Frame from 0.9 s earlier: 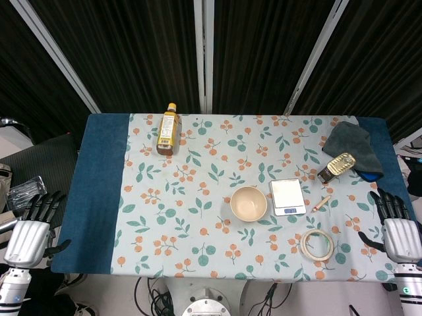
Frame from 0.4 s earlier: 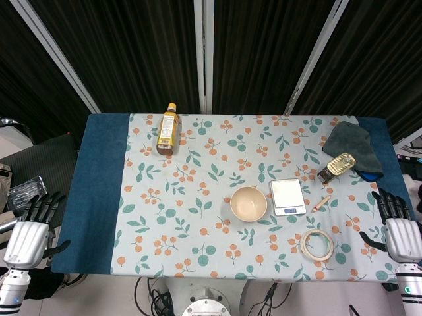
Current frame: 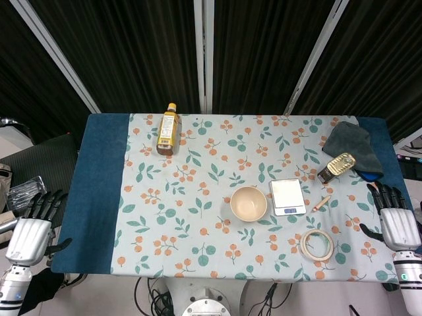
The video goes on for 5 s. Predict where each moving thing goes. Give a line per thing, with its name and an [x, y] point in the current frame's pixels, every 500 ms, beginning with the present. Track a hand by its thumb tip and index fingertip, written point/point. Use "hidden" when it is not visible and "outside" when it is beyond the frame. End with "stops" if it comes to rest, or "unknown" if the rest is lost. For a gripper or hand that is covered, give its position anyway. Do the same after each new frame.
small beige stick with red tip: [321, 203] [321, 203] [321, 203] [321, 203] [321, 203] [321, 203] hidden hidden hidden [284, 190] [282, 189]
left robot hand: [71, 239]/[67, 194] [70, 241]/[66, 196] [69, 241]/[65, 196] [68, 242]/[63, 197] [66, 241]/[61, 195] [65, 240]/[60, 194] [65, 240]/[59, 194] [64, 241]/[58, 195] [63, 241]/[55, 195] stops
right robot hand: [360, 224]/[367, 184] [345, 210]/[336, 177] [328, 213]/[318, 188] [320, 214]/[311, 193] [318, 212]/[311, 195] [317, 211]/[310, 196] [316, 211]/[310, 197] [314, 212]/[308, 197] [293, 202]/[286, 188] [288, 200]/[280, 188] [298, 203]/[289, 180]

